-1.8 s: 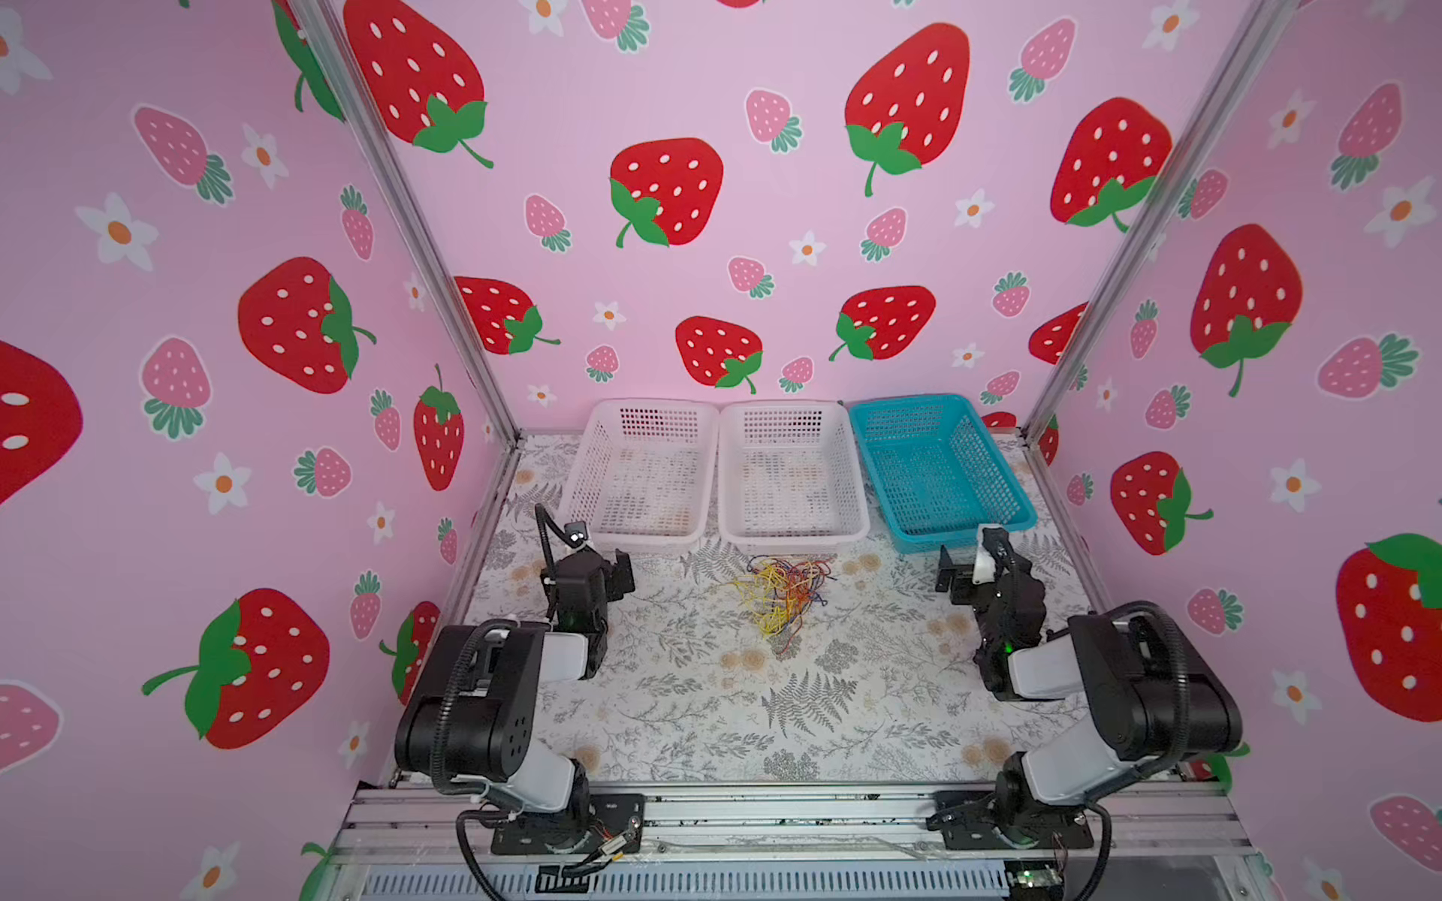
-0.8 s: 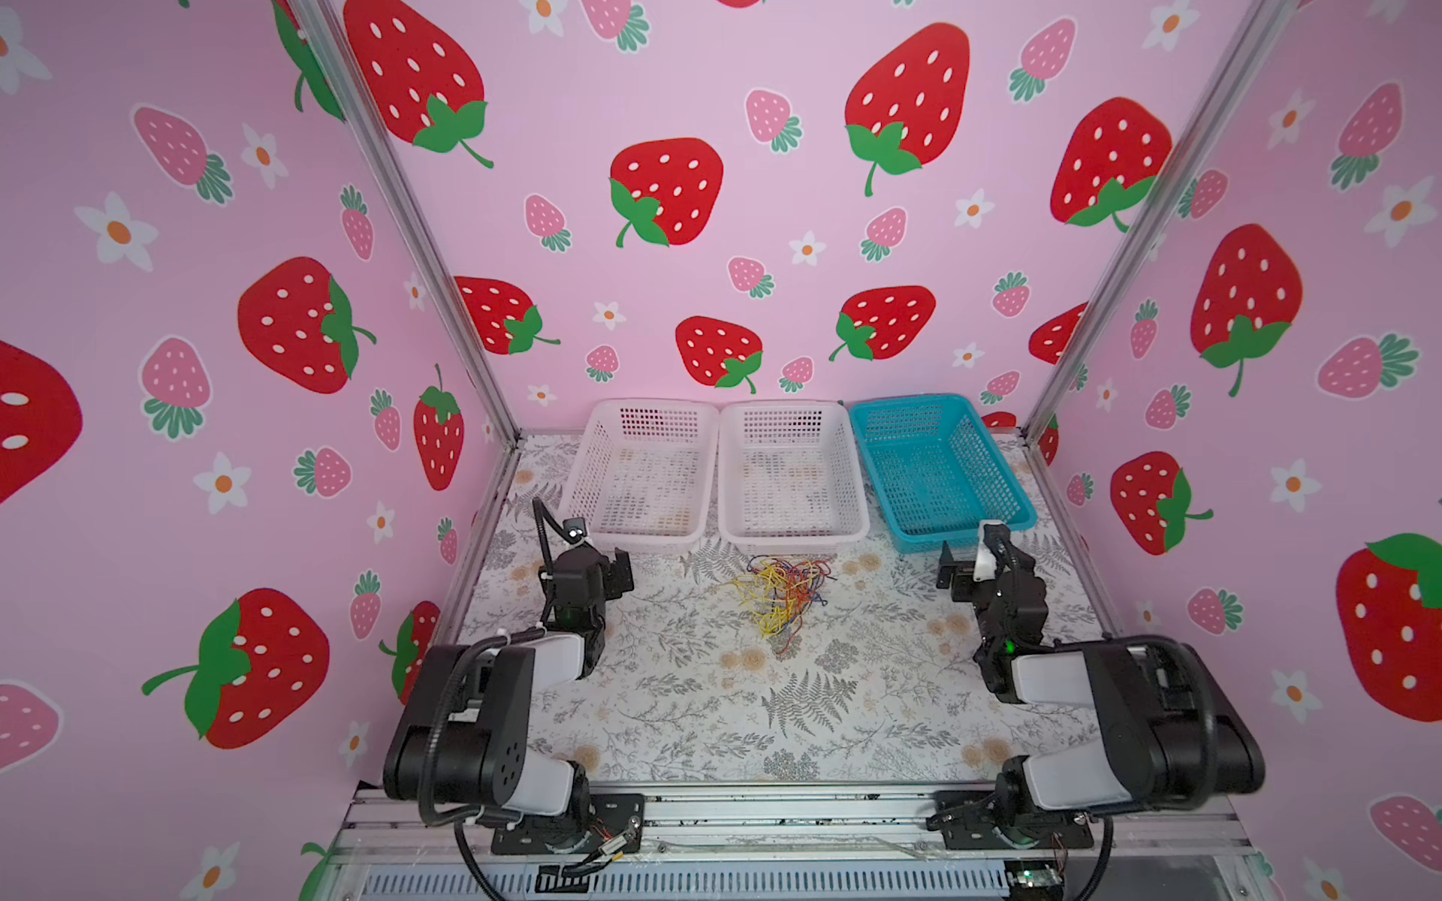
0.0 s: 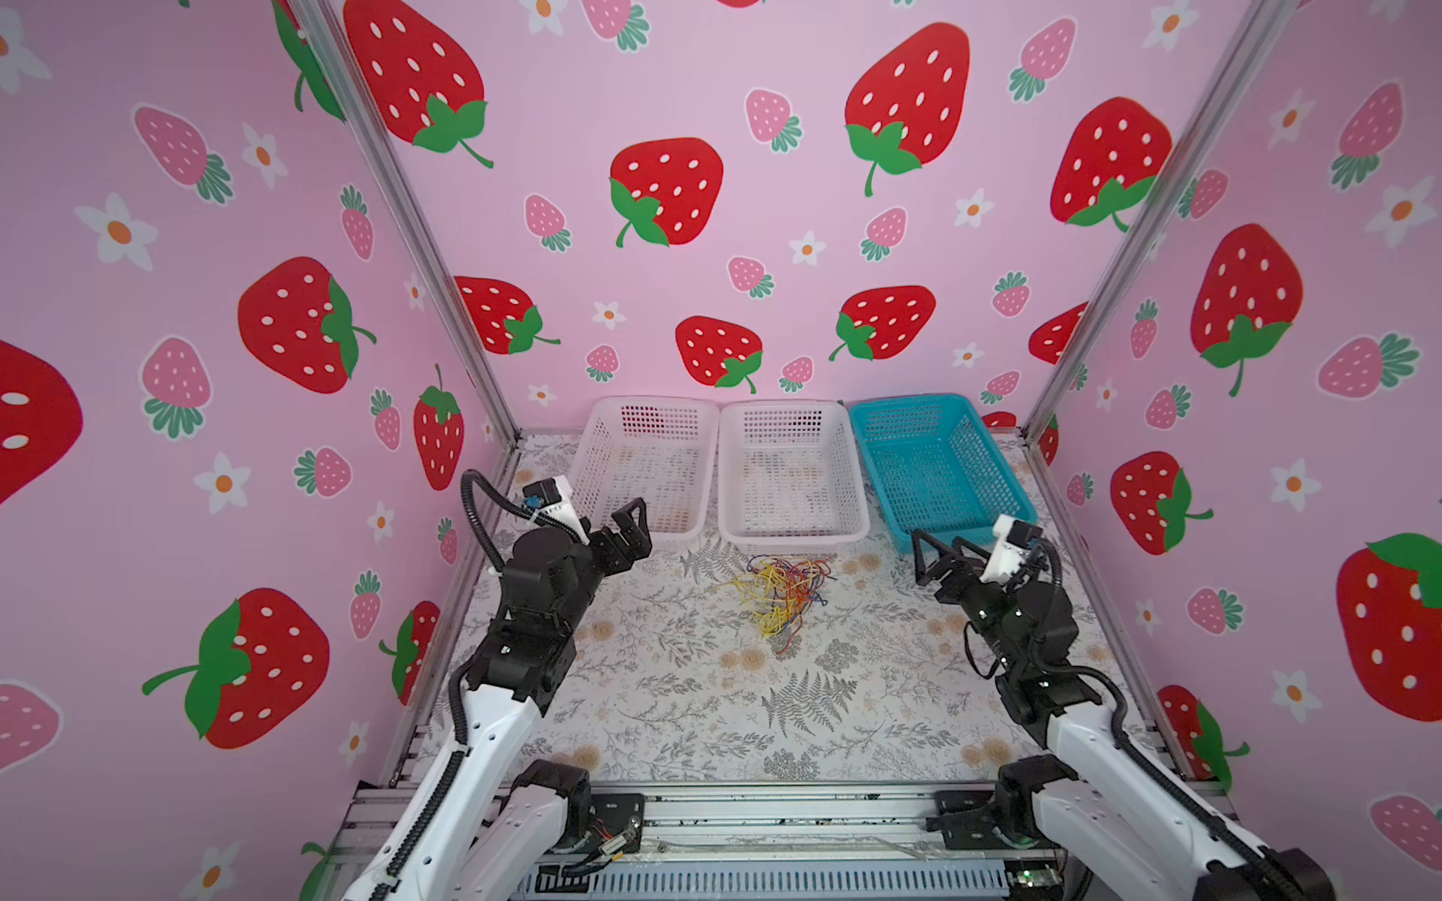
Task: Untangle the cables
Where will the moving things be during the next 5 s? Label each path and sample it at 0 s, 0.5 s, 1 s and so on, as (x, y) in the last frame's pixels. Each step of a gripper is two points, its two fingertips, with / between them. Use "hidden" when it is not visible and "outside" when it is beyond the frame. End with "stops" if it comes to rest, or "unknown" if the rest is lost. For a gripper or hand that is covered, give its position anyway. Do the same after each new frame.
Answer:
yellow cable: (780, 595) (780, 595) (775, 596) (770, 597) (769, 599) (767, 599) (767, 609) (770, 622) (771, 625) (771, 619) (780, 611)
yellow cable: (773, 606) (773, 606) (768, 606) (763, 607) (760, 611) (758, 613) (762, 626) (767, 643) (766, 651) (760, 654) (751, 653)
red cable: (791, 588) (791, 588) (786, 589) (781, 591) (777, 594) (774, 595) (771, 601) (771, 609) (771, 613) stops
red cable: (786, 599) (786, 599) (783, 600) (779, 602) (774, 605) (771, 606) (771, 613) (772, 624) (772, 631) stops
blue cable: (795, 595) (795, 595) (790, 596) (785, 597) (781, 599) (778, 599) (776, 606) (775, 614) (774, 618) stops
robot's left gripper: (590, 520)/(641, 504) (617, 559)/(666, 541) (651, 573)/(702, 564) (669, 617)/(717, 606) (693, 625)/(737, 612) (682, 621)/(727, 608) (682, 632)/(727, 618) (705, 635)/(743, 620) (729, 641)/(759, 629) (742, 638)/(745, 637) (720, 635)/(721, 635)
robot's right gripper: (918, 531)/(951, 541) (802, 580)/(833, 571) (785, 580)/(810, 573) (780, 586)/(799, 580) (776, 593)/(796, 587) (780, 589)/(803, 582) (783, 584)/(783, 583) (789, 590)/(789, 590) (790, 598)/(790, 597) (795, 598)/(795, 598) (839, 570)/(839, 570)

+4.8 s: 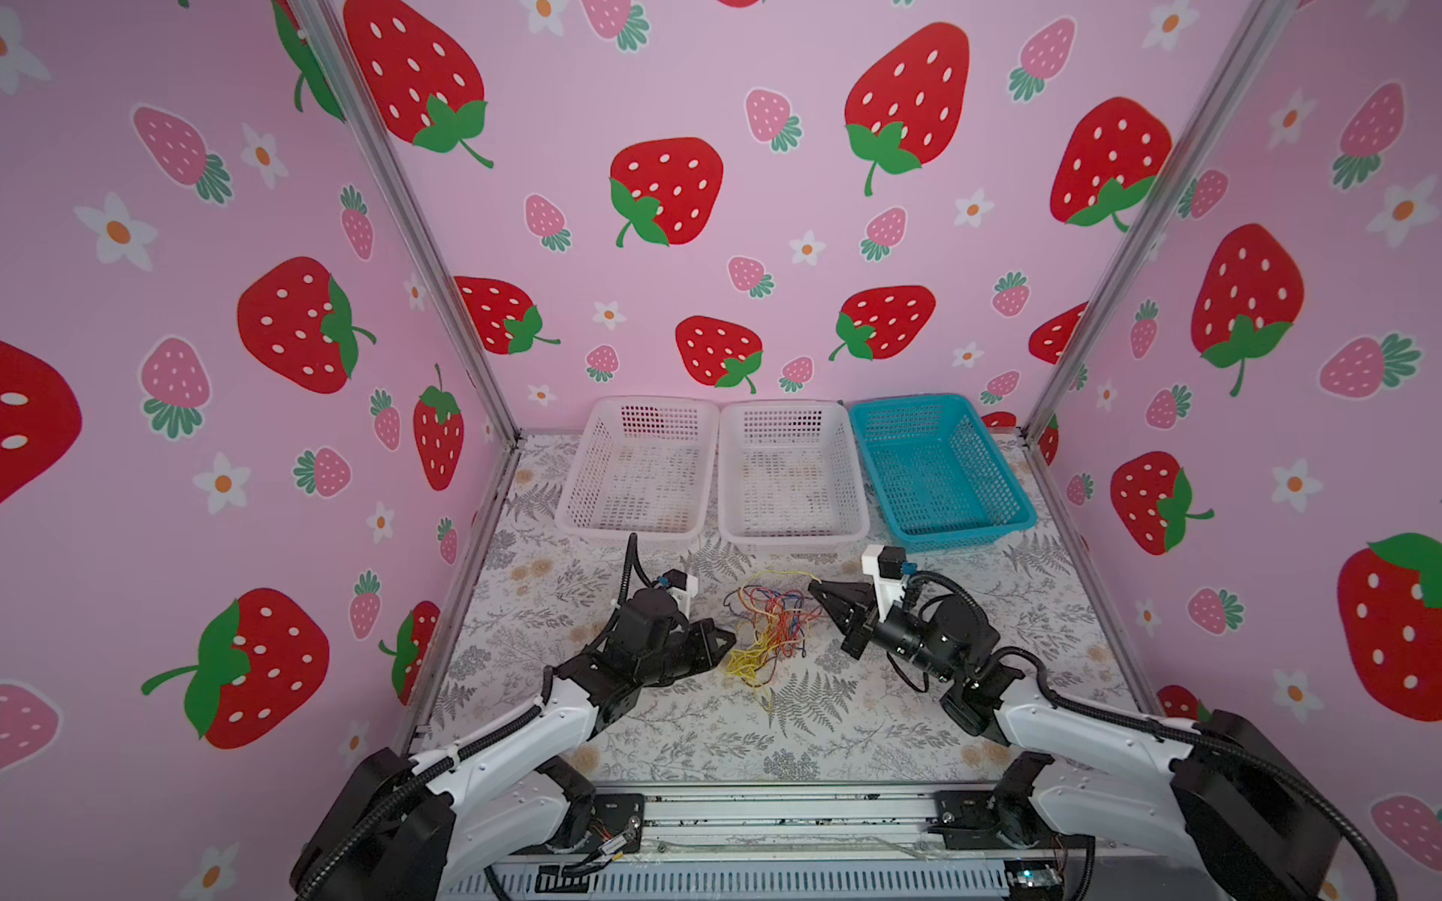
yellow cable: (773, 613) (790, 608) (804, 604) (789, 607) (781, 599) (784, 588) (789, 581) (816, 547) (846, 540) (834, 589) (822, 612)
yellow cable: (755, 655) (746, 649) (738, 645) (734, 645) (736, 644) (740, 644) (741, 644) (755, 624) (768, 613) (756, 645) (750, 650)
red cable: (775, 619) (780, 624) (783, 628) (776, 628) (773, 626) (774, 624) (775, 624) (789, 604) (804, 607) (798, 651) (790, 663)
red cable: (771, 637) (774, 641) (777, 644) (771, 644) (768, 643) (769, 641) (771, 640) (782, 622) (797, 622) (791, 661) (783, 672)
blue cable: (775, 624) (781, 634) (786, 643) (781, 646) (781, 645) (783, 644) (784, 644) (795, 626) (803, 632) (799, 676) (791, 688)
robot's left gripper: (734, 639)/(734, 638) (712, 639)/(713, 638) (702, 638)/(703, 638) (702, 631)/(703, 631) (708, 615)/(708, 615) (718, 615)/(718, 615) (718, 613)/(719, 613) (717, 630)/(717, 630) (714, 631)/(715, 630) (708, 624)/(709, 624) (716, 584)/(717, 583)
robot's right gripper: (812, 584)/(812, 584) (875, 545)/(876, 545) (915, 533)/(916, 533) (865, 590)/(865, 590) (835, 620)/(854, 612) (785, 585)/(805, 577) (777, 562)/(781, 560) (811, 530)/(812, 529) (852, 516)/(852, 516) (843, 574)/(843, 574) (828, 618)/(829, 618)

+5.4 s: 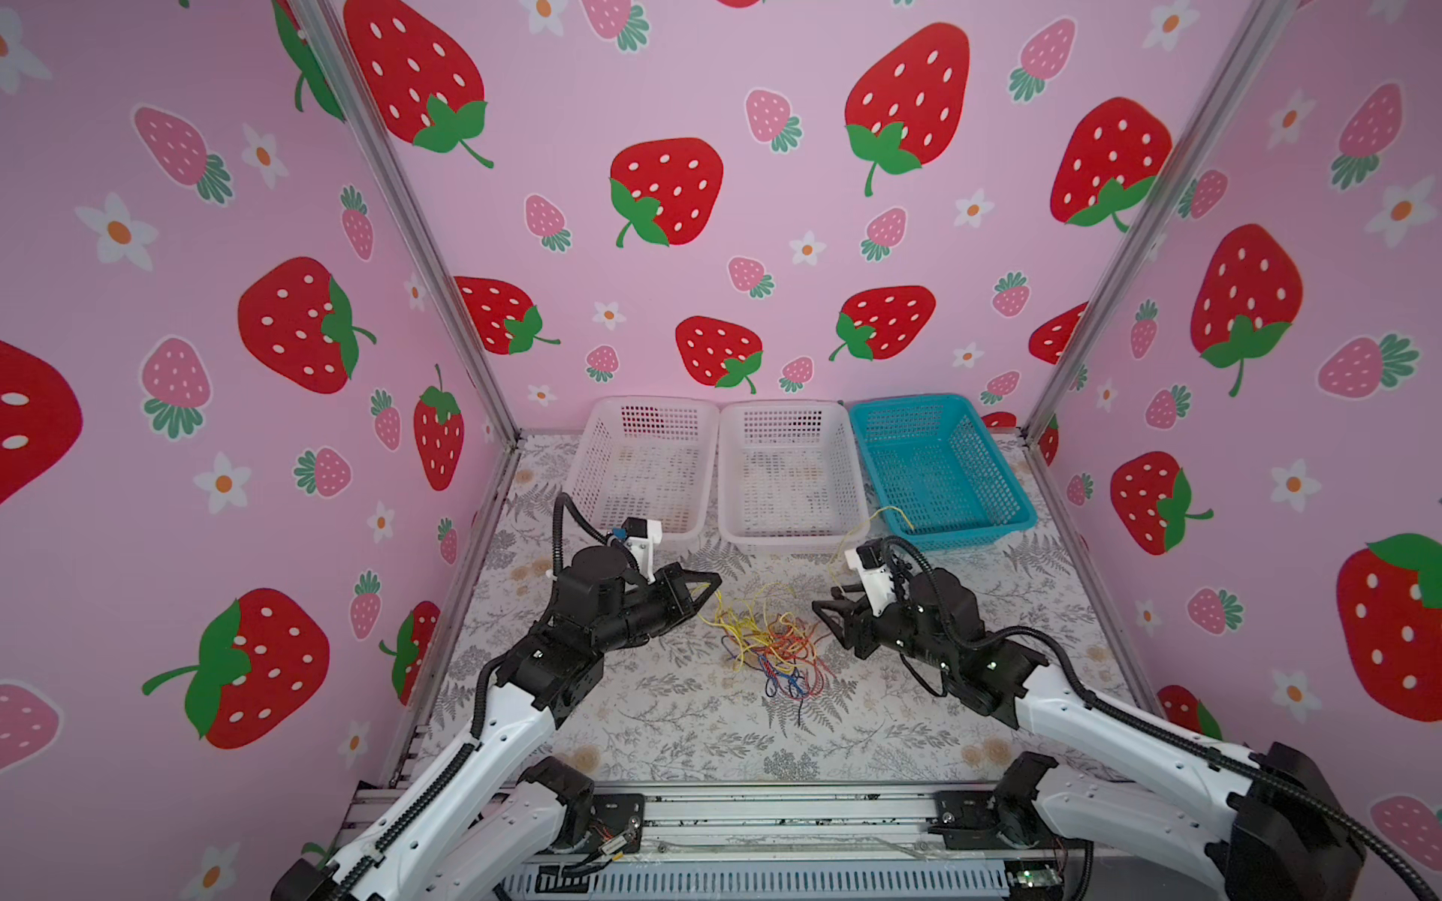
yellow cable: (827, 597) (795, 633) (786, 637) (781, 634) (776, 631) (773, 627) (823, 583) (869, 567) (878, 583) (858, 599) (790, 611)
yellow cable: (750, 635) (743, 644) (741, 651) (736, 648) (731, 645) (728, 655) (749, 629) (767, 614) (757, 611) (742, 613) (738, 618)
red cable: (789, 655) (780, 667) (784, 667) (777, 665) (770, 663) (766, 659) (793, 643) (823, 623) (841, 609) (827, 631) (799, 647)
red cable: (780, 664) (773, 673) (775, 676) (768, 673) (761, 670) (756, 669) (784, 653) (810, 638) (829, 617) (811, 632) (788, 638)
blue cable: (786, 680) (780, 689) (782, 694) (778, 688) (774, 681) (776, 680) (799, 651) (812, 632) (814, 612) (799, 619) (766, 618)
robot's left gripper: (719, 579)/(719, 579) (722, 590)/(722, 590) (718, 599)/(719, 598) (689, 596)/(690, 595) (703, 596)/(704, 596) (703, 600)/(703, 600) (684, 613)/(685, 613) (668, 619)/(668, 619) (634, 608)/(634, 608) (629, 575)/(630, 575) (668, 567)/(668, 567)
robot's right gripper: (813, 606)/(830, 595) (795, 640)/(811, 617) (794, 635)/(823, 611) (832, 622)/(872, 599) (767, 638)/(799, 616) (766, 616)/(773, 613) (826, 580)/(827, 580) (903, 566)/(904, 566) (951, 569)/(952, 569) (926, 592)/(928, 592) (847, 595)/(870, 585)

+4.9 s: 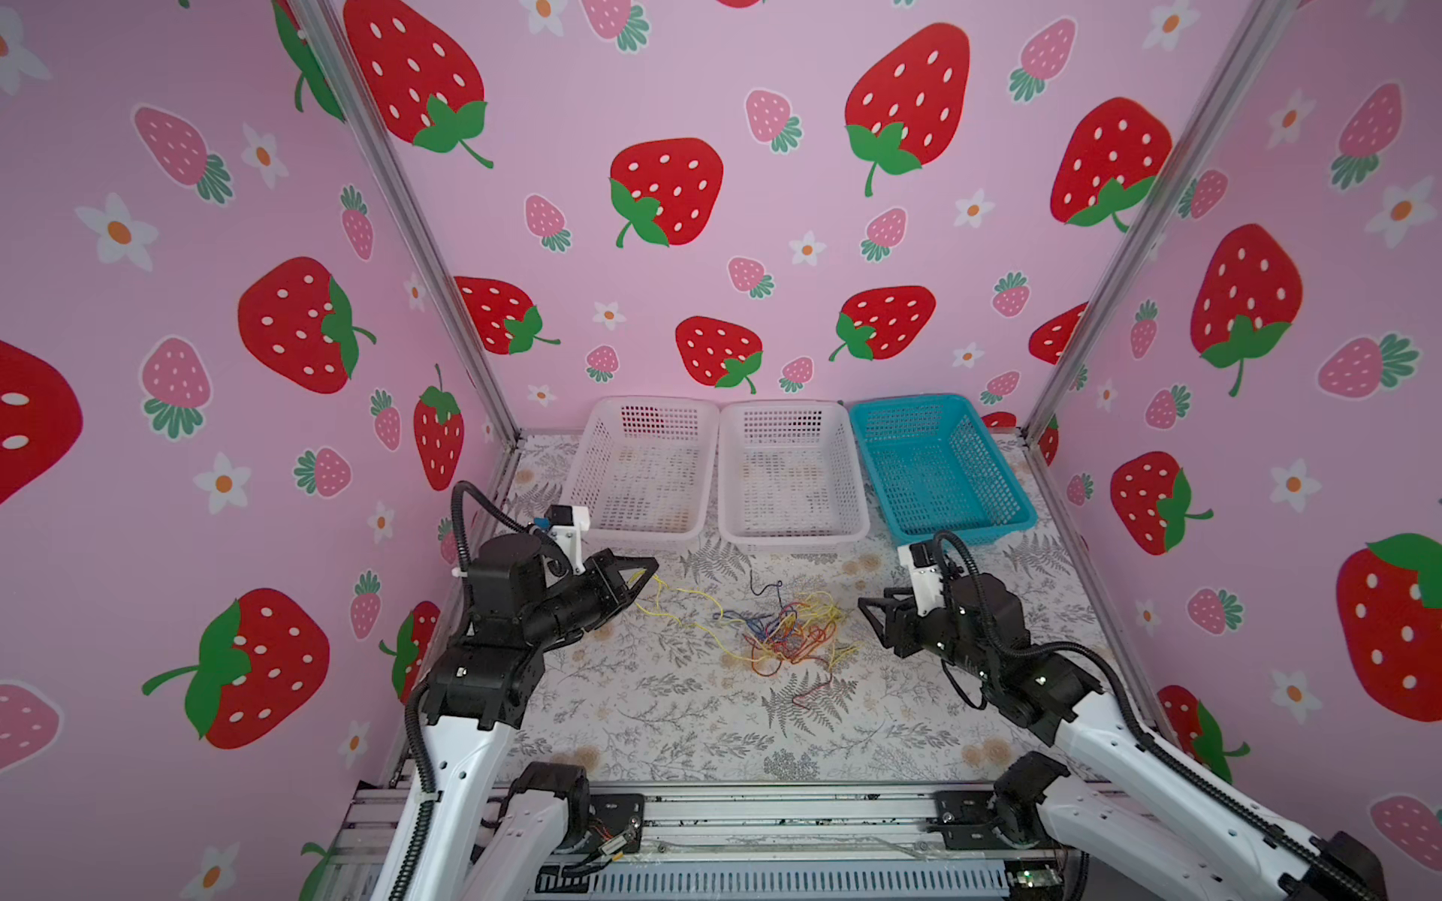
yellow cable: (791, 610) (786, 612) (781, 614) (789, 595) (789, 556) (780, 552) (770, 548) (769, 547) (772, 545) (814, 536) (947, 503)
yellow cable: (735, 617) (750, 623) (765, 628) (800, 658) (807, 696) (829, 694) (835, 692) (833, 687) (832, 672) (785, 673) (751, 672)
red cable: (798, 646) (807, 647) (816, 648) (829, 649) (827, 624) (820, 619) (816, 618) (814, 614) (810, 609) (798, 588) (905, 609)
red cable: (786, 637) (793, 638) (800, 639) (807, 637) (802, 617) (800, 617) (796, 617) (792, 615) (789, 615) (780, 619) (750, 636)
blue cable: (764, 617) (773, 622) (783, 627) (791, 633) (782, 635) (777, 646) (774, 646) (773, 645) (773, 650) (766, 653) (760, 660)
robot's left gripper: (655, 564)/(655, 563) (698, 578)/(698, 578) (697, 576)/(698, 576) (681, 582)/(704, 572) (686, 603)/(712, 590) (735, 612)/(757, 606) (762, 631)/(784, 632) (767, 626)/(792, 627) (776, 629)/(786, 629) (765, 627)/(766, 627) (728, 630)/(728, 629)
robot's right gripper: (862, 599)/(885, 594) (763, 618)/(783, 592) (739, 630)/(744, 622) (759, 571)/(760, 570) (790, 506)/(791, 506) (775, 498)/(775, 498) (766, 501)/(766, 500) (766, 500)/(766, 500) (763, 500)/(764, 500) (808, 488)/(809, 488) (974, 447)/(975, 447)

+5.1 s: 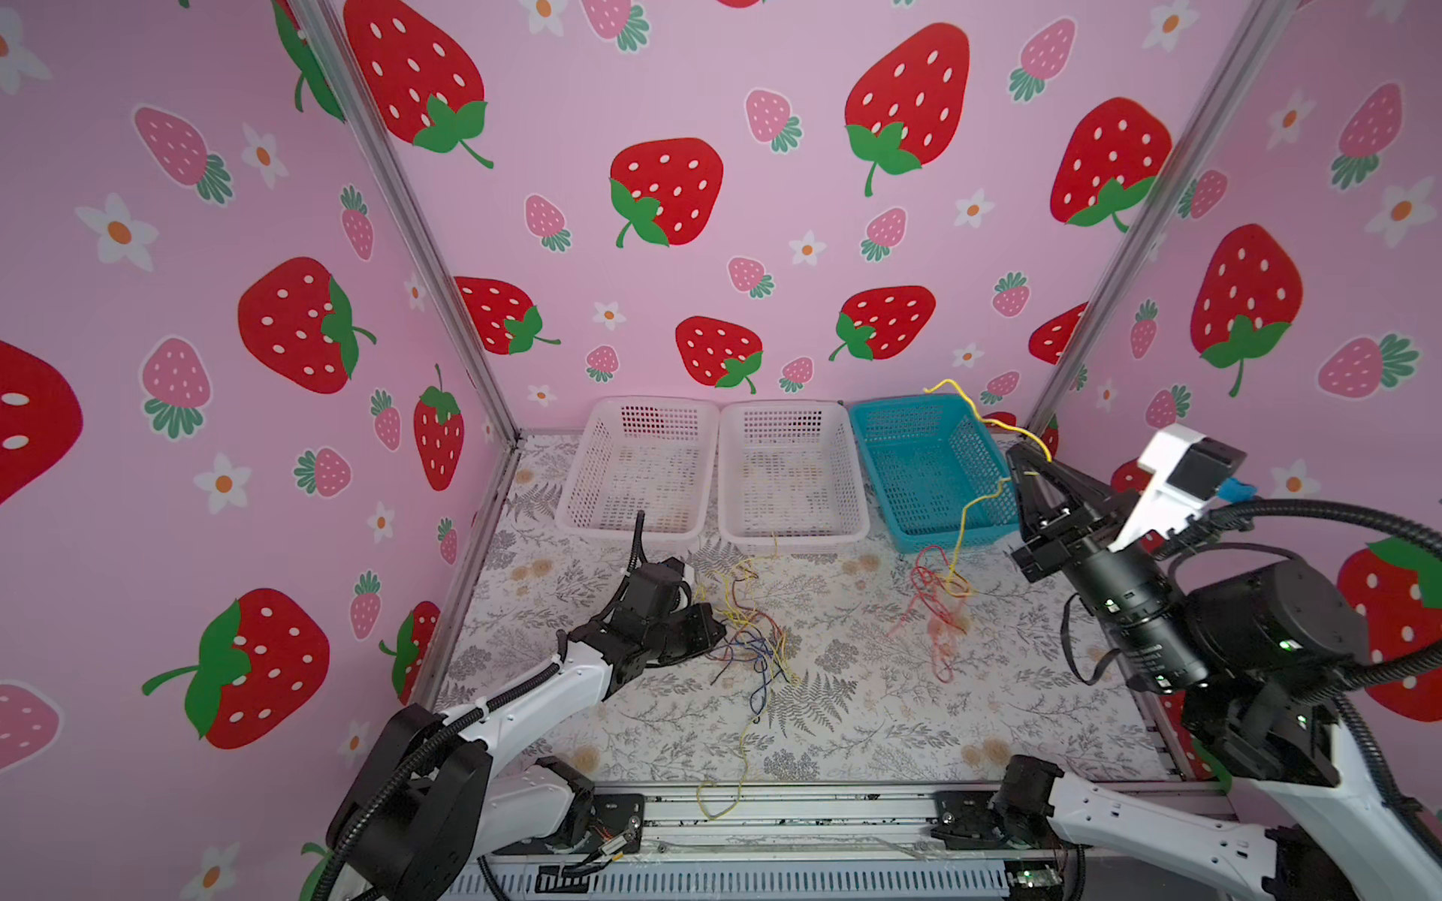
yellow cable: (978, 496) (912, 529) (902, 527) (902, 486) (880, 429) (861, 398) (841, 395) (802, 412) (789, 469) (789, 486) (791, 489)
robot's left gripper: (724, 631)/(725, 631) (731, 608)/(738, 605) (726, 592)/(751, 583) (656, 544)/(712, 540) (598, 568)/(660, 566) (591, 569)/(654, 566) (580, 595)/(643, 591) (586, 593)/(648, 592) stops
robot's right gripper: (1005, 448)/(1005, 447) (919, 496)/(920, 496) (910, 490)/(910, 489) (915, 447)/(915, 447) (899, 385)/(900, 385) (882, 349)/(883, 348) (855, 327)/(855, 327) (818, 352)/(818, 352) (812, 435)/(812, 435) (811, 450)/(818, 452) (820, 431)/(820, 431)

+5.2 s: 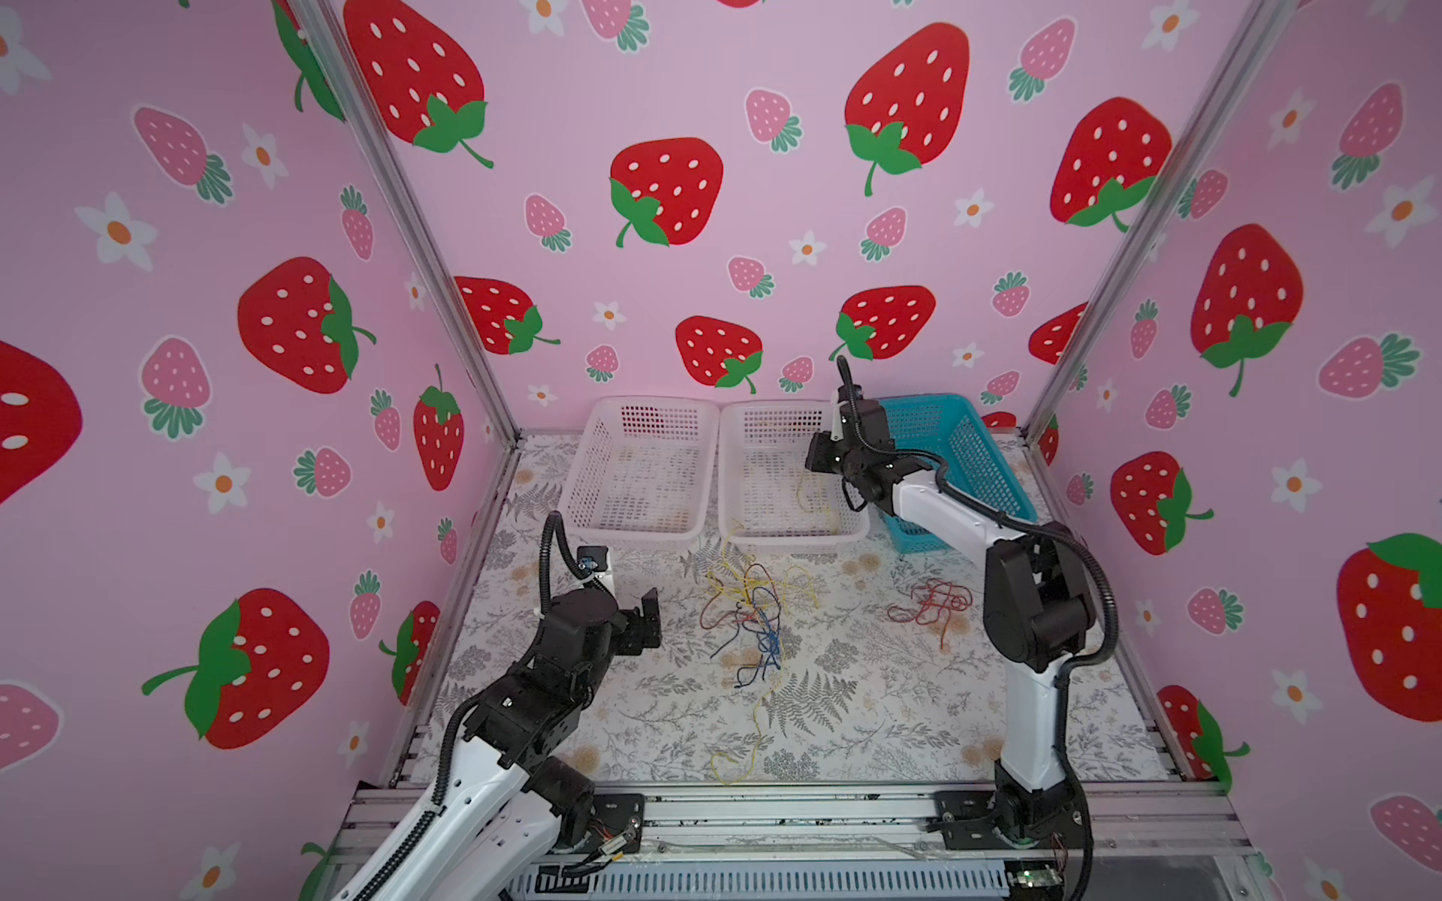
red cable: (933, 606) (933, 606) (933, 606) (933, 606) (933, 606) (933, 606) (933, 606) (928, 610) (922, 615) (894, 604) (856, 608)
robot's left gripper: (593, 592)/(654, 593) (593, 592)/(654, 593) (594, 592)/(655, 593) (595, 592)/(656, 594) (596, 592)/(657, 594) (603, 594)/(663, 597) (606, 595)/(665, 598) (609, 596)/(668, 601) (610, 596)/(669, 601) (612, 596)/(671, 601) (672, 594)/(719, 596)
robot's right gripper: (815, 441)/(815, 441) (800, 472)/(801, 472) (797, 462)/(815, 465) (804, 416)/(833, 418) (825, 423)/(855, 423) (884, 554)/(920, 559) (918, 593)/(946, 604) (927, 595)/(947, 603) (914, 594)/(914, 594) (886, 585)/(886, 585) (846, 564)/(846, 564)

